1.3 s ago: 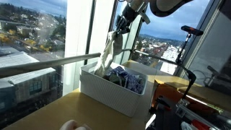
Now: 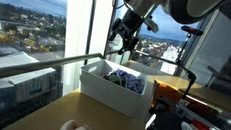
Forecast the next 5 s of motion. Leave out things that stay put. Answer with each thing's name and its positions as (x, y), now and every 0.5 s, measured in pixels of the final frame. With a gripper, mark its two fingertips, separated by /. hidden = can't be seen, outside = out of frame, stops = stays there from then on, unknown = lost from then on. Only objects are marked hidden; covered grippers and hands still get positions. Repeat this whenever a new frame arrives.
pale pink cloth: (74, 127) (74, 127) (74, 127) (74, 127) (74, 127) hidden hidden (76, 99) (89, 65) (99, 52) (111, 45)
gripper: (111, 41)/(119, 54) (91, 58)/(100, 74) (72, 97)/(82, 118) (72, 118)/outside outside outside outside (82, 89)/(82, 89) (97, 46)/(97, 46) (107, 39)/(107, 39) (115, 34)/(115, 34)

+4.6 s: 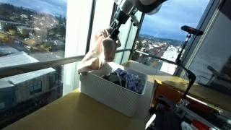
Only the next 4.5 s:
pale pink cloth: (101, 52) (114, 43) (117, 54) (115, 66) (113, 71) stops
gripper: (108, 38)/(108, 38) (117, 33)/(117, 33) (121, 43)/(121, 43) (118, 65)/(118, 65) (113, 71)/(115, 74) (109, 58)/(113, 66) (108, 50)/(112, 59) (108, 49)/(112, 59) stops

